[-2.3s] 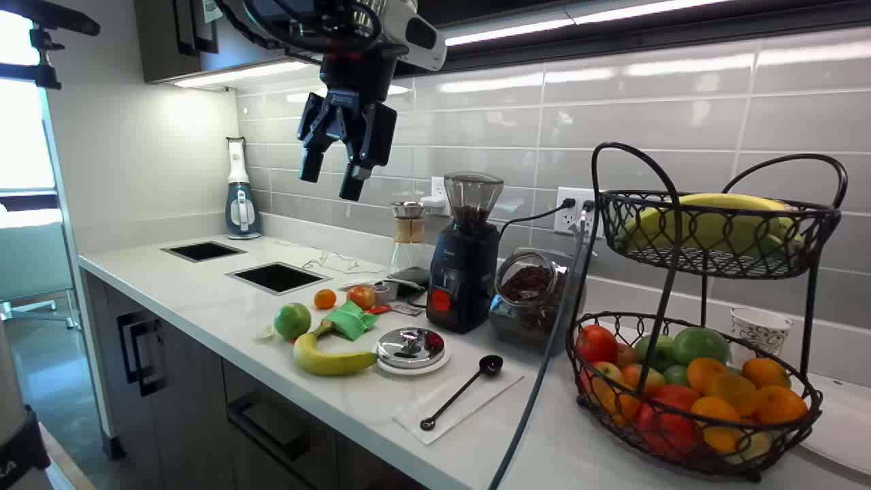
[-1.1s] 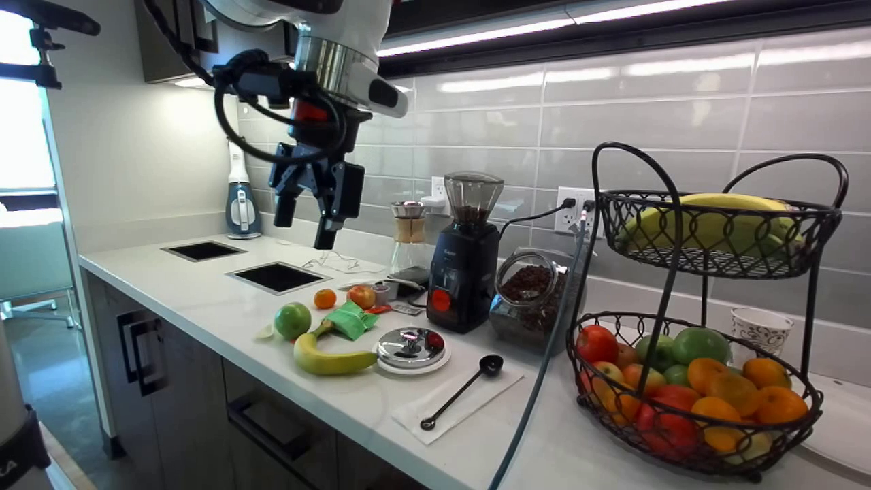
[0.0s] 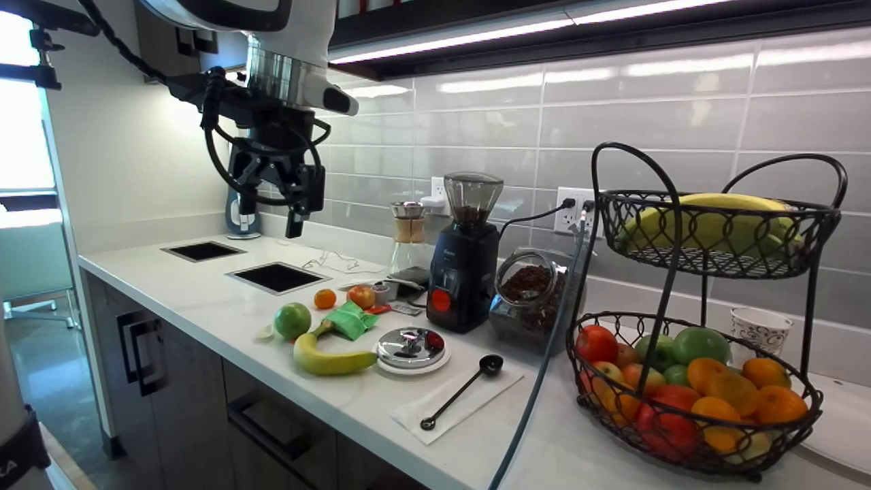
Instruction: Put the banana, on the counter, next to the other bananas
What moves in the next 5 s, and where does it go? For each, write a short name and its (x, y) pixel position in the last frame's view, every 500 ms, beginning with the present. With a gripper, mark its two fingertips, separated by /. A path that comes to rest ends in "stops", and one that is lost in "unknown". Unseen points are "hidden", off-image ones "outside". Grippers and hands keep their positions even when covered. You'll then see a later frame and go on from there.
gripper: (294, 237)/(250, 216) (307, 238)/(264, 221) (364, 241)/(334, 232) (350, 301)/(335, 285) (315, 350)/(305, 327) (313, 357)/(301, 336) (319, 360)/(305, 341) (330, 363)/(316, 343) (337, 369)/(327, 352) (341, 366)/(336, 356) (343, 367)/(340, 356)

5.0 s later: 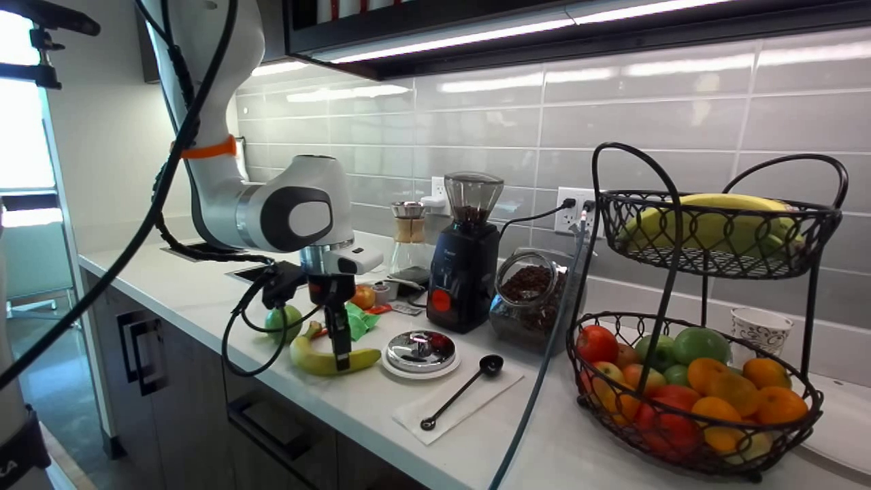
yellow banana: (329, 358) (339, 359) (339, 359) (339, 359) (339, 359) (339, 359) (337, 359) (336, 359) (335, 359) (345, 341) (359, 316)
gripper: (343, 367)/(340, 356) (394, 328)/(389, 320) (366, 303)/(358, 289) (314, 349)/(309, 329) (330, 366)/(325, 342) (329, 380)/(326, 353) (335, 376)/(333, 360) (334, 381)/(332, 353) (336, 379)/(335, 363) (348, 372)/(349, 357) (374, 338)/(372, 323)

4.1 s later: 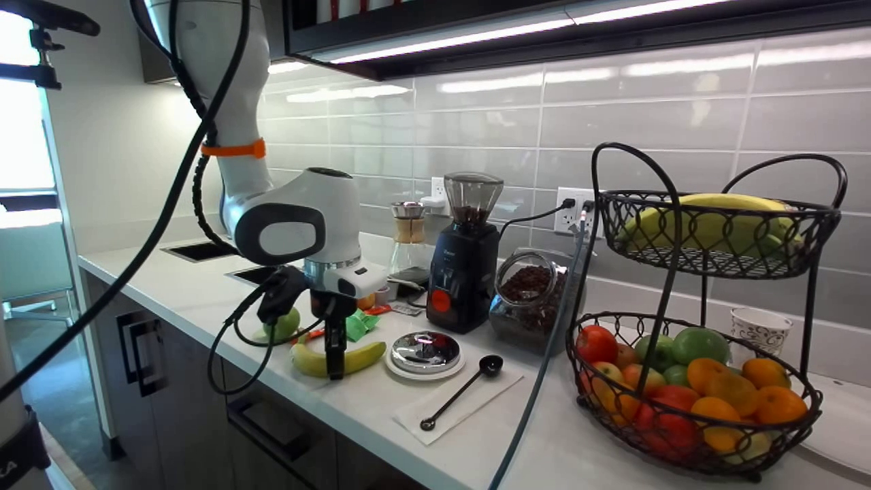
yellow banana: (335, 359) (349, 334) (362, 309) (375, 287) (392, 270) (444, 243) (485, 212) (516, 176) (556, 144) (582, 130) (598, 126)
gripper: (338, 378)/(337, 364) (356, 365)/(356, 350) (375, 329)/(373, 314) (394, 296)/(387, 285) (397, 288)/(389, 278) (443, 267)/(435, 256) (505, 226)/(498, 215) (519, 194)/(517, 183) (549, 165)/(552, 152) (583, 149)/(590, 133) (595, 148)/(604, 131)

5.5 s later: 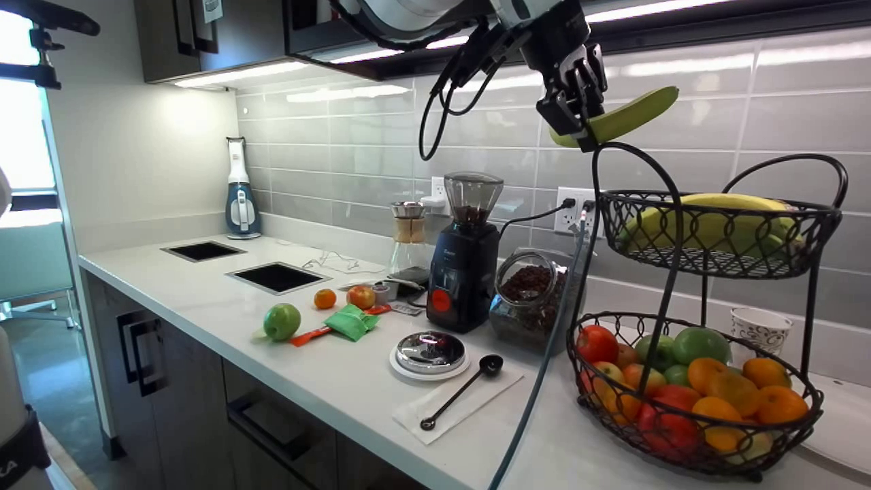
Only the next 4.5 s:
yellow banana: (612, 122) (621, 106) (668, 95) (682, 126) (695, 149) (688, 171) (675, 191) stops
gripper: (592, 149)/(602, 132) (599, 133)/(609, 117) (648, 125)/(657, 109) (663, 155)/(671, 139) (682, 174)/(691, 158) (666, 194)/(675, 179) (646, 184)/(662, 159) (649, 159)/(667, 128) (667, 126)/(663, 102) (626, 125)/(602, 114)

